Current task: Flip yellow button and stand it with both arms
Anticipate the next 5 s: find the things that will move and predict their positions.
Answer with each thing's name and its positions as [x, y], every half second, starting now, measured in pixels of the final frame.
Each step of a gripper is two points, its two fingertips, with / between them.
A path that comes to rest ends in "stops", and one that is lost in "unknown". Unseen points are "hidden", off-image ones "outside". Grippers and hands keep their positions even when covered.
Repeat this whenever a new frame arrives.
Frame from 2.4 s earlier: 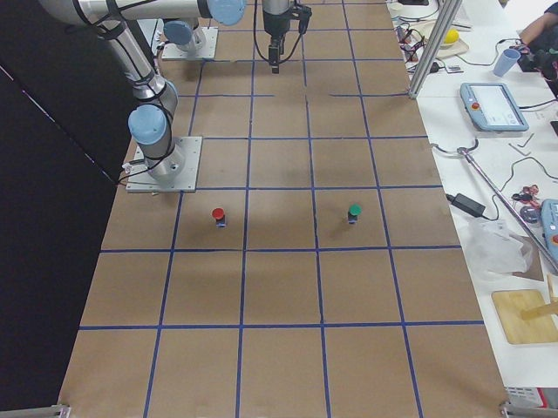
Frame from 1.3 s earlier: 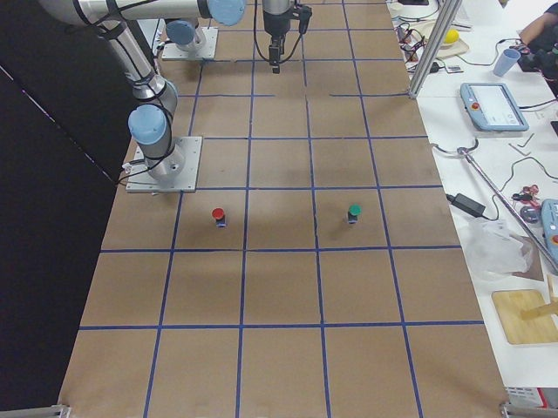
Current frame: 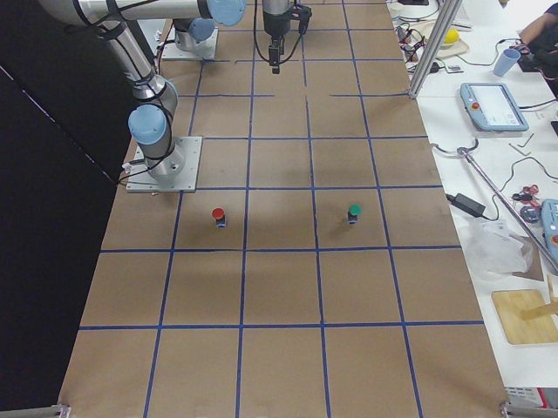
robot's left gripper: outside outside outside/[282, 3] [287, 1]/[280, 8] [287, 4]/[281, 11] [288, 6]/[283, 13] [290, 6]/[286, 14] [288, 7]/[284, 14] [286, 11]/[284, 13] [287, 7]/[286, 10] [296, 9]/[294, 11]
robot's right gripper: [281, 56]/[276, 73] [280, 57]/[276, 73] [280, 57]/[276, 73] [280, 57]/[276, 74] [280, 56]/[276, 73] [280, 56]/[276, 73] [279, 58]/[274, 75] [274, 55]/[267, 73] [280, 43]/[266, 61] [281, 39]/[264, 56] [281, 36]/[265, 54]

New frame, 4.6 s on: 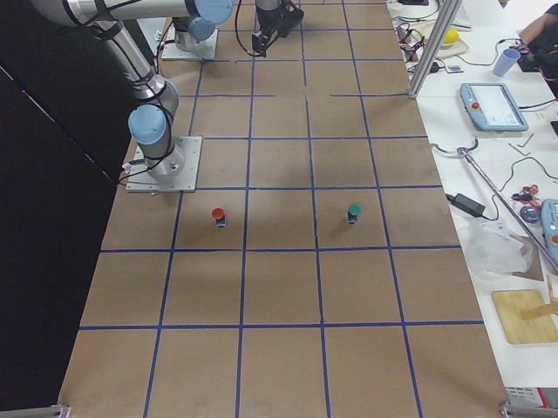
robot's left gripper: [288, 6]/[286, 9] [297, 10]/[295, 12] [292, 12]/[291, 11] outside outside outside outside stops
robot's right gripper: [281, 39]/[264, 56] [282, 35]/[265, 53] [284, 30]/[266, 48] [287, 25]/[268, 43] [293, 2]/[272, 20] outside/[273, 2] outside outside outside outside outside

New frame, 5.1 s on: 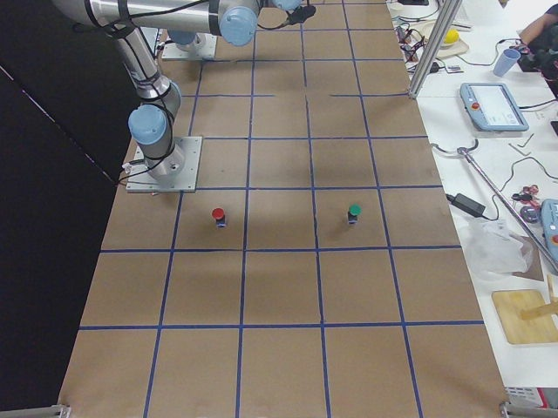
yellow push button: hidden hidden hidden hidden hidden [291, 128] [290, 158] [291, 186] [294, 205] [294, 211] [292, 212]
robot's left gripper: outside outside outside outside outside [291, 9]/[294, 1] outside/[294, 0] outside outside outside outside
robot's right gripper: outside outside outside [319, 16]/[308, 22] [311, 63]/[303, 72] [296, 115]/[292, 124] [293, 157]/[293, 167] [291, 174]/[293, 185] [294, 196]/[297, 206] [294, 200]/[296, 210] [291, 202]/[293, 212]

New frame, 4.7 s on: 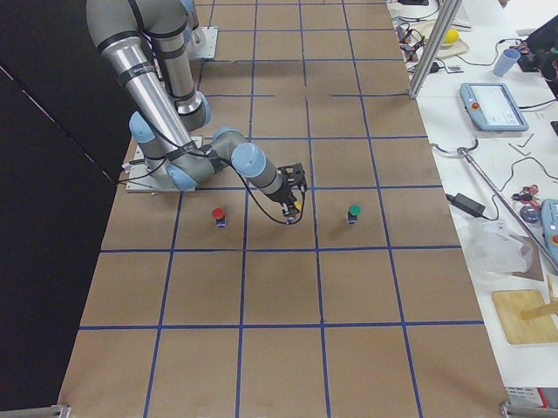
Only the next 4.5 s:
robot's right gripper: [294, 201]/[296, 211] [290, 202]/[291, 212] [289, 202]/[290, 212] [286, 198]/[288, 218] [281, 193]/[282, 217] [292, 166]/[290, 191] [293, 110]/[288, 131] [284, 64]/[279, 81] [276, 50]/[272, 66] [278, 53]/[273, 69]

